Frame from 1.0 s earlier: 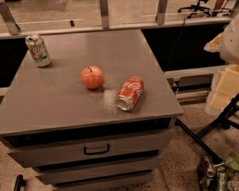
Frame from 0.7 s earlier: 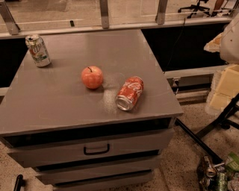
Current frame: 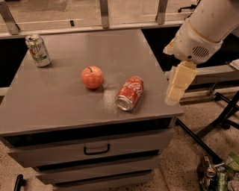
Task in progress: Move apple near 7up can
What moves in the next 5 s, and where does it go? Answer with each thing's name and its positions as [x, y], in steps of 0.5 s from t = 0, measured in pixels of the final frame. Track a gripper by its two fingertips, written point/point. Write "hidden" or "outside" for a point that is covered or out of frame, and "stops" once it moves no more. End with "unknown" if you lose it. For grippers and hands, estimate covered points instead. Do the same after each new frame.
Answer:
red apple: [92, 78] [92, 78] [92, 78] [92, 78] [92, 78] [92, 78] [92, 79] [87, 76] [83, 68] [79, 57] [72, 54]
robot gripper with yellow fingers: [171, 102]/[165, 51] [135, 97]/[129, 52] [105, 88]/[101, 48] [97, 88]/[95, 49] [88, 87]/[90, 49] [92, 90]/[92, 58] [93, 89]/[93, 71] [87, 85]/[88, 67] [83, 76]/[84, 59] [79, 67]/[80, 50] [71, 63]/[73, 46]

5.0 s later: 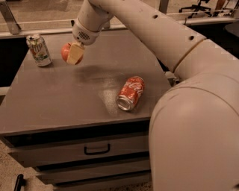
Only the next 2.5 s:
red apple: [72, 54] [62, 58] [55, 60] [51, 63] [41, 67] [32, 69]
robot gripper with yellow fingers: [71, 63]/[73, 46] [60, 67]/[63, 51] [53, 69]/[56, 53] [49, 72]/[52, 56] [47, 76]/[52, 52] [46, 78]/[53, 48]

